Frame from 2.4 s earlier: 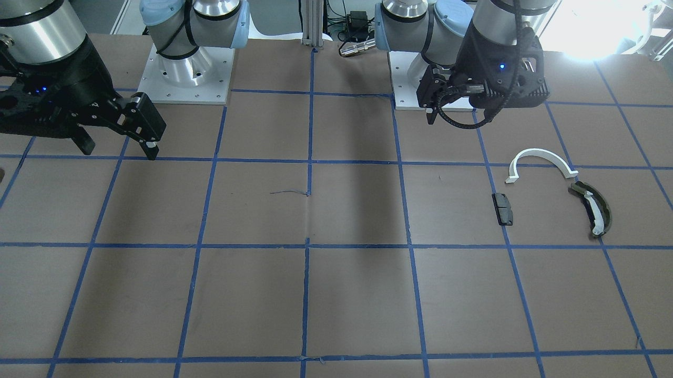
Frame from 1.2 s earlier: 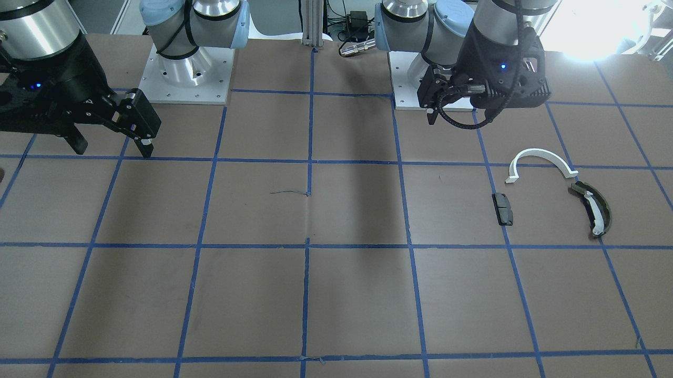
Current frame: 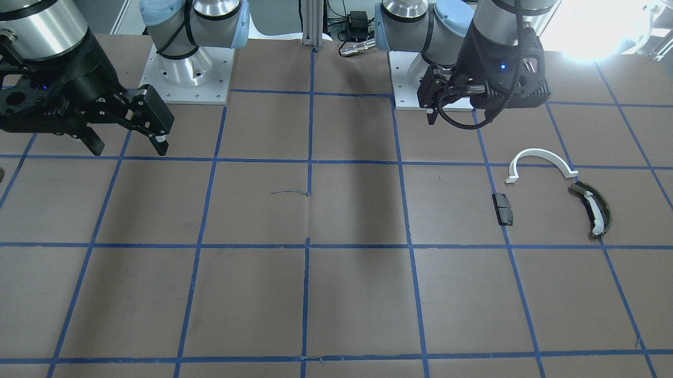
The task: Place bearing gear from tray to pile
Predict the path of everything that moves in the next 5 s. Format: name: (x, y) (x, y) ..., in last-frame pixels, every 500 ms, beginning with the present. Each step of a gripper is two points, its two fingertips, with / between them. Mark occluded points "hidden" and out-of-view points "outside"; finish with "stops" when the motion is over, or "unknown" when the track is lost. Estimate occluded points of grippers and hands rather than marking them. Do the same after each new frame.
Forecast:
robot's right gripper: (160, 149)/(99, 149) (123, 153)/(56, 166) outside outside outside outside outside outside outside outside outside

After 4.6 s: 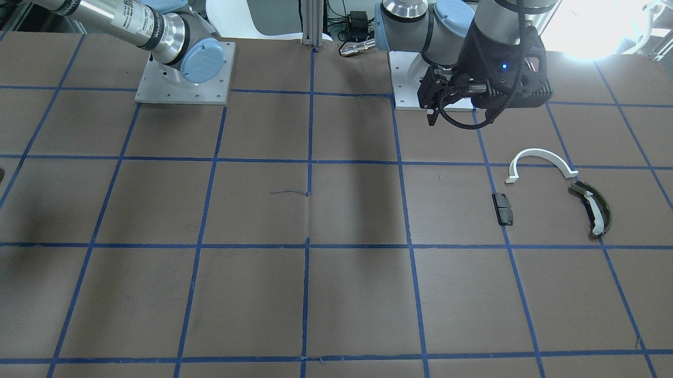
robot's left gripper: (485, 120)/(433, 122) (484, 121)/(432, 123) (484, 121)/(432, 123) (486, 122)/(433, 124) (486, 122)/(433, 124) (486, 121)/(433, 123) (488, 120)/(435, 122) (488, 130)/(436, 132) (438, 196)/(392, 195) (368, 213)/(327, 216) (339, 226)/(300, 231)
robot's right gripper: outside outside outside (81, 203)/(67, 204) (209, 238)/(198, 237) (296, 252)/(286, 250) (316, 245)/(306, 242) (290, 248)/(255, 238) (159, 231)/(112, 229) outside outside

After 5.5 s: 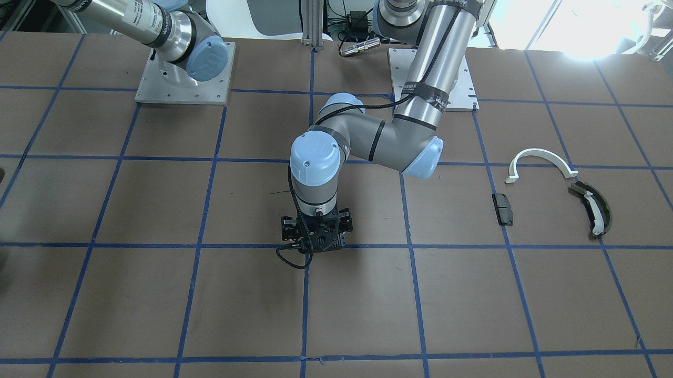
robot's left gripper: (336, 238)/(298, 244) (336, 242)/(302, 247) (327, 244)/(304, 246) (325, 244)/(304, 245) (320, 241)/(311, 242) (357, 240)/(347, 240) (475, 233)/(465, 232) (551, 221)/(542, 219) (555, 212)/(546, 211) (566, 215)/(544, 213) (543, 225)/(516, 224)
robot's right gripper: outside outside outside outside outside outside outside (66, 194)/(54, 193) (167, 212)/(157, 209) (268, 242)/(260, 236) (313, 243)/(306, 237)

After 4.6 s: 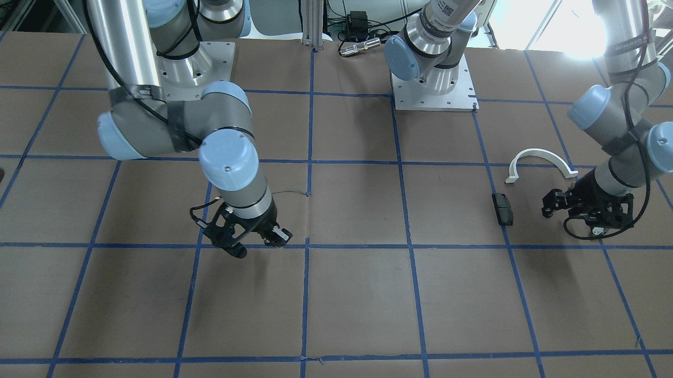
robot's left gripper: (566, 216)/(542, 214) (541, 226)/(513, 224) (504, 236)/(474, 232) (461, 238)/(427, 235) (402, 234)/(365, 234) (358, 243)/(321, 245) (326, 250)/(289, 251) (330, 241)/(296, 243) (325, 245)/(304, 246) stops
robot's right gripper: (278, 243)/(270, 237) (313, 243)/(307, 237) (313, 255)/(291, 235) (289, 269)/(255, 245) (256, 220)/(206, 210) (247, 177)/(189, 186) (229, 149)/(171, 155) (200, 121)/(142, 123) (188, 121)/(129, 117) (180, 126)/(119, 121) (184, 126)/(122, 127)

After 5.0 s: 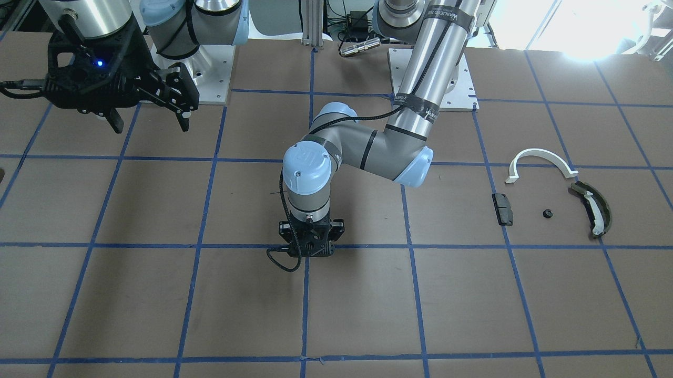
robot's left gripper: (323, 246)/(304, 247) (318, 244)/(309, 245) (338, 242)/(329, 242) (464, 235)/(453, 235) (554, 219)/(545, 219) (567, 206)/(558, 206) (548, 211)/(539, 211) (542, 214)/(534, 214) (547, 216)/(539, 216) (552, 218)/(542, 218) (562, 211)/(530, 212)

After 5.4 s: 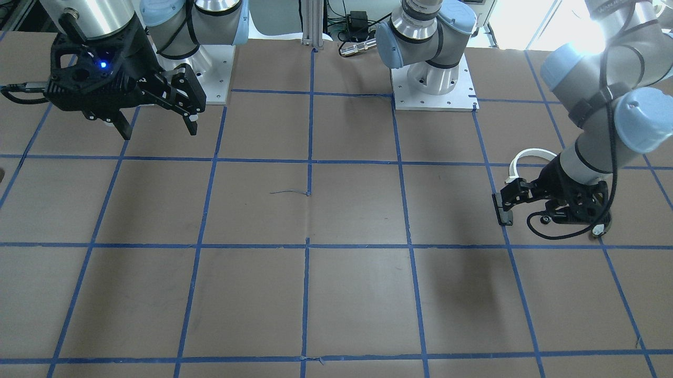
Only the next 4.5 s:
robot's left gripper: (544, 208)/(504, 207) (512, 170)/(464, 170) (489, 129)/(436, 127) (497, 122)/(445, 122) (497, 122)/(445, 122) (497, 124)/(445, 123) stops

